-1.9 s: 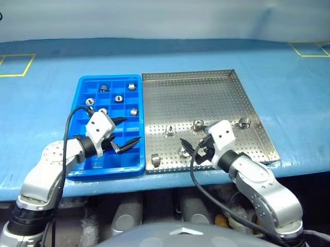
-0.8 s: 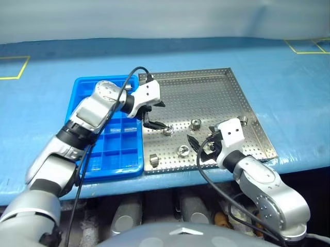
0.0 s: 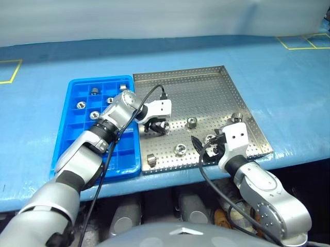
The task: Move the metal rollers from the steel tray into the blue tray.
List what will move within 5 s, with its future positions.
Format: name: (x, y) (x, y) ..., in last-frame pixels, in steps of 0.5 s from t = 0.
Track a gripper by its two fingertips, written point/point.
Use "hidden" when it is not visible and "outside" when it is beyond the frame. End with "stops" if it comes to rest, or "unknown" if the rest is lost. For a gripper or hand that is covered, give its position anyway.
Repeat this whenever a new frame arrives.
metal roller: (164, 127) (129, 94) (101, 110) (87, 119) hidden hidden (70, 137) (69, 138) (69, 138) hidden hidden
metal roller: (180, 150) (181, 151) hidden hidden hidden (180, 150) (177, 148) (176, 147) (171, 116) (124, 112) (103, 128)
metal roller: (152, 160) (153, 160) (157, 159) (159, 159) (155, 160) (152, 160) (148, 160) (148, 160) (148, 160) (156, 159) (158, 159)
metal roller: (192, 122) (194, 122) (200, 125) (203, 126) (198, 125) (192, 123) (187, 121) (185, 121) (186, 121) (198, 124) (202, 125)
metal roller: (237, 118) (239, 119) (247, 124) (250, 126) (244, 122) (238, 119) (231, 115) (228, 113) (230, 114) (244, 121) (248, 124)
metal roller: (210, 140) hidden hidden (221, 146) (216, 143) (211, 140) (206, 138) (205, 137) (205, 137) (216, 142) (220, 144)
left gripper: (167, 122)/(166, 133) (129, 88)/(134, 101) (101, 105)/(108, 115) (94, 113)/(100, 123) (132, 109)/(134, 126) (171, 105)/(168, 130) (185, 132)/(173, 153) (183, 141)/(173, 155) (175, 110)/(172, 124) (124, 106)/(129, 119) (102, 122)/(110, 131)
right gripper: (191, 135)/(215, 129) (171, 126)/(192, 119) (147, 134)/(165, 120) (137, 139)/(154, 121) (160, 141)/(179, 126) (183, 142)/(205, 131) (189, 145)/(213, 137) (190, 143)/(214, 136) (182, 137)/(206, 128) (157, 135)/(177, 122) (151, 137)/(169, 124)

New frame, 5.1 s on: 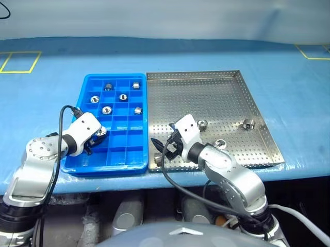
metal roller: (101, 131) (101, 141) (102, 142) (104, 141) (106, 140) stops
metal roller: (158, 159) (158, 159) (158, 159) (159, 159) (160, 159) (163, 140) (157, 121) (141, 117) (125, 116) (124, 121) (123, 122)
metal roller: (249, 124) (249, 124) (247, 123) (249, 125) (251, 126) (252, 126) (253, 127) (254, 128) (255, 130) (255, 129) (249, 125)
left gripper: (100, 126)/(107, 134) (97, 128)/(108, 141) (109, 97)/(127, 115) (117, 109)/(134, 128) (123, 118)/(140, 138) (116, 114)/(135, 134) (105, 112)/(127, 131) (97, 116)/(119, 134) (94, 124)/(113, 144) (102, 124)/(123, 138) (128, 101)/(143, 120)
right gripper: (151, 138)/(169, 124) (152, 137)/(171, 124) (162, 136)/(181, 121) (159, 152)/(170, 139) (157, 164)/(161, 153) (159, 145)/(163, 135) (154, 126)/(159, 116) (137, 121)/(142, 112) (121, 119)/(127, 111) (125, 121)/(135, 110) (157, 106)/(175, 95)

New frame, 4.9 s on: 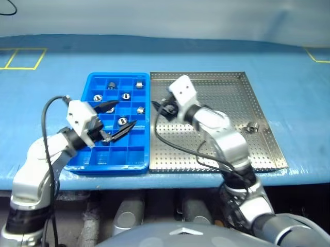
metal roller: hidden (68, 138) (63, 142) (60, 145) (63, 143) (74, 135) (86, 128) (92, 124) (90, 125) (80, 131) (58, 148)
metal roller: (106, 139) hidden hidden hidden hidden hidden hidden (108, 139) (106, 139) (98, 144) (79, 158)
metal roller: (123, 122) hidden hidden hidden hidden hidden hidden (125, 122) (123, 123) (114, 126) (94, 136)
metal roller: hidden (186, 121) (180, 120) (170, 118) (158, 109) (126, 124) (94, 139) (78, 154) (81, 158) (75, 165) (58, 184)
metal roller: (253, 127) (236, 118) (225, 112) (221, 110) (224, 111) (235, 118) (247, 124) (253, 128) (251, 126) (242, 121) (218, 109)
metal roller: hidden (205, 138) (201, 136) (198, 135) (200, 136) (209, 140) (218, 145) (224, 147) (222, 146) (215, 142) (196, 135)
left gripper: (119, 101)/(137, 121) (162, 100)/(170, 119) (178, 103)/(182, 120) (171, 107)/(174, 120) (163, 103)/(167, 113) (131, 117)/(138, 126) (98, 131)/(109, 138) (81, 143)/(95, 151) (94, 124)/(114, 139) (156, 77)/(170, 96) (204, 85)/(212, 105)
right gripper: (151, 101)/(169, 90) (180, 125)/(200, 118) (191, 135)/(213, 131) (188, 134)/(210, 130) (182, 132)/(203, 127) (163, 135)/(181, 126) (143, 137)/(159, 124) (133, 139)/(147, 123) (141, 141)/(156, 126) (170, 149)/(186, 136) (184, 152)/(203, 143)

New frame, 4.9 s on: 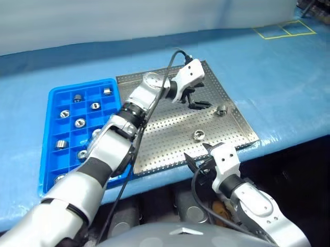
metal roller: (62, 144) (43, 161) (36, 169) (36, 169) (35, 170) (47, 158) hidden hidden (77, 134) stops
metal roller: (82, 155) (67, 170) (61, 176) (61, 176) (60, 177) hidden hidden hidden hidden hidden hidden
metal roller: (97, 134) (81, 145) (74, 149) (74, 150) (73, 151) hidden hidden hidden hidden hidden hidden
metal roller: (60, 180) (47, 199) (41, 207) (41, 208) (41, 209) (49, 196) hidden hidden hidden (72, 169) (72, 169)
metal roller: (222, 111) (203, 105) (195, 102) (194, 102) (195, 102) (212, 105) hidden hidden hidden hidden hidden
metal roller: (199, 135) (184, 132) (178, 130) (178, 130) (177, 129) (187, 131) (202, 136) (211, 139) stops
left gripper: (204, 85)/(212, 105) (206, 87)/(213, 104) (203, 92)/(207, 107) (197, 98)/(196, 113) (195, 97)/(195, 104) (165, 91)/(170, 101) (147, 93)/(160, 108) (144, 100)/(161, 120) (152, 110)/(168, 130) (153, 112)/(169, 132) (153, 113)/(169, 132)
right gripper: (184, 152)/(203, 143) (184, 153)/(204, 144) (184, 153)/(204, 144) (183, 152)/(204, 143) (183, 149)/(205, 141) (187, 132)/(209, 127) (202, 116)/(225, 112) (219, 109)/(248, 112) (226, 112)/(263, 126) (222, 114)/(257, 128) (223, 115)/(252, 126)

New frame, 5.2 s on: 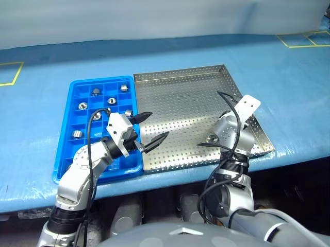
metal roller: (77, 134) (77, 135) (77, 135) (77, 135) (77, 136) (76, 136) (76, 136) (76, 136) (82, 132) (91, 127) (94, 125)
metal roller: (72, 169) (72, 169) (72, 169) hidden hidden hidden hidden hidden hidden (87, 157) (87, 157)
metal roller: hidden hidden (243, 113) (243, 113) (244, 113) (244, 113) (246, 113) (237, 108) hidden (138, 132) (139, 135)
metal roller: (212, 139) (212, 140) (212, 140) hidden hidden (212, 141) (212, 141) hidden hidden (227, 148) (225, 147)
left gripper: (153, 113)/(169, 132) (152, 113)/(169, 131) (152, 113)/(169, 131) (151, 112)/(168, 130) (150, 112)/(167, 130) (150, 112)/(167, 130) (150, 112)/(167, 130) (150, 112)/(167, 129) (124, 118)/(144, 132) (95, 127)/(118, 137) (96, 126)/(120, 136)
right gripper: (223, 114)/(249, 124) (226, 112)/(249, 120) (229, 110)/(249, 116) (231, 108)/(249, 116) (234, 108)/(248, 118) (237, 108)/(247, 120) (240, 108)/(248, 117) (232, 103)/(240, 112) (187, 112)/(196, 112) (149, 129)/(157, 123) (153, 137)/(163, 128)

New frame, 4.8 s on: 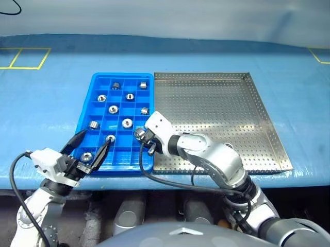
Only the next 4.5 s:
metal roller: (94, 125) hidden hidden (81, 131) (82, 131) (84, 130) (90, 127) (94, 125) stops
metal roller: (127, 123) (123, 125) (118, 126) (115, 127) (116, 126) (118, 126) (123, 124) (127, 123) stops
metal roller: (139, 134) (139, 138) (136, 140) (134, 140) (134, 140) (135, 139) hidden hidden hidden hidden
metal roller: (227, 148) (221, 145) (217, 145) (216, 147) (214, 148) (202, 148) (157, 142) (127, 147) (125, 152) (124, 156)
left gripper: (87, 129)/(111, 138) (111, 120)/(132, 134) (131, 115)/(149, 133) (136, 115)/(153, 133) (136, 115)/(153, 132) (128, 117)/(147, 133) (93, 126)/(116, 137) (74, 131)/(99, 139) (80, 127)/(105, 136) (87, 124)/(111, 134)
right gripper: (136, 138)/(143, 129) (179, 135)/(192, 128) (205, 139)/(221, 133) (206, 146)/(222, 140) (206, 148)/(220, 142) (197, 151)/(207, 142) (153, 146)/(161, 137) (124, 152)/(131, 142) (121, 157)/(128, 146) (125, 156)/(135, 143)

